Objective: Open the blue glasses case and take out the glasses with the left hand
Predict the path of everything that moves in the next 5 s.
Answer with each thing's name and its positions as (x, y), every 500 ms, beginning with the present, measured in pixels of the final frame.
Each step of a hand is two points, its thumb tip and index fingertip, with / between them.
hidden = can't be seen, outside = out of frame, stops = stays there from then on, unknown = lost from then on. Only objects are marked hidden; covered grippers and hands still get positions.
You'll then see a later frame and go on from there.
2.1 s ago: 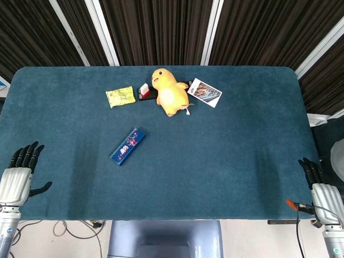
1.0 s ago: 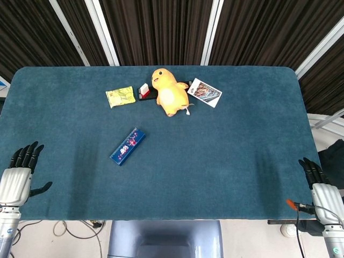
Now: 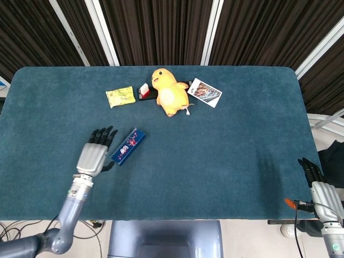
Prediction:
blue glasses case: (127, 146) (127, 146) (127, 146) (126, 146) (126, 146) (126, 146) (126, 146) (126, 145) (126, 143) (126, 140) (127, 138)
left hand: (113, 162)/(118, 130) (124, 163)/(128, 133) (111, 157)/(114, 126) (101, 151)/(100, 120) (106, 154)/(106, 123) (109, 153)/(109, 125) (112, 154)/(113, 127) (112, 152)/(114, 128) (110, 146)/(112, 125) (104, 135)/(106, 115) (106, 141)/(108, 119)

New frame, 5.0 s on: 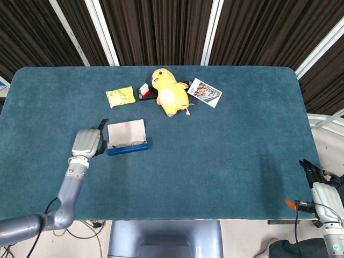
blue glasses case: (127, 138) (127, 138) (124, 139) (115, 146) (119, 157) (121, 160) (123, 161) (124, 163) (124, 166) stops
wire-rimmed glasses: (129, 146) (129, 146) (127, 147) (121, 151) (128, 155) (130, 158) (129, 156) (127, 154) stops
left hand: (106, 141)/(108, 119) (101, 156)/(106, 140) (104, 161)/(108, 147) (103, 167)/(106, 159) (122, 175)/(129, 164) (126, 164)/(136, 143) (117, 161)/(126, 140) (108, 162)/(116, 141) (105, 166)/(113, 146) (118, 157)/(123, 143) (123, 154)/(127, 143)

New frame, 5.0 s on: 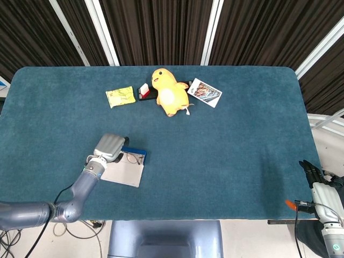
blue glasses case: (124, 166) (124, 166) (123, 167) (121, 166) (116, 156) (110, 155) (108, 153) (107, 150) stops
wire-rimmed glasses: (126, 156) (126, 156) (125, 158) (123, 157) (116, 147) (110, 147) (108, 146) (107, 148) (109, 165) stops
left hand: (123, 154)/(127, 143) (123, 154)/(129, 144) (124, 153)/(128, 146) (122, 151)/(126, 145) (115, 142)/(118, 135) (108, 142)/(111, 135) (106, 140)/(108, 133) (105, 138)/(107, 131) (104, 140)/(105, 131) (103, 143)/(104, 127) (110, 163)/(112, 156)

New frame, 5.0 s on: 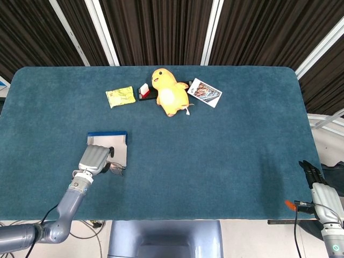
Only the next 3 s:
wire-rimmed glasses: (109, 166) (109, 166) (109, 166) (111, 163) (135, 161) (145, 164) (145, 164)
left hand: (110, 163)/(112, 156) (109, 166)/(112, 160) (109, 164)/(111, 160) (111, 162)/(112, 159) (134, 159)/(135, 156) (143, 163)/(147, 149) (95, 171)/(97, 142)

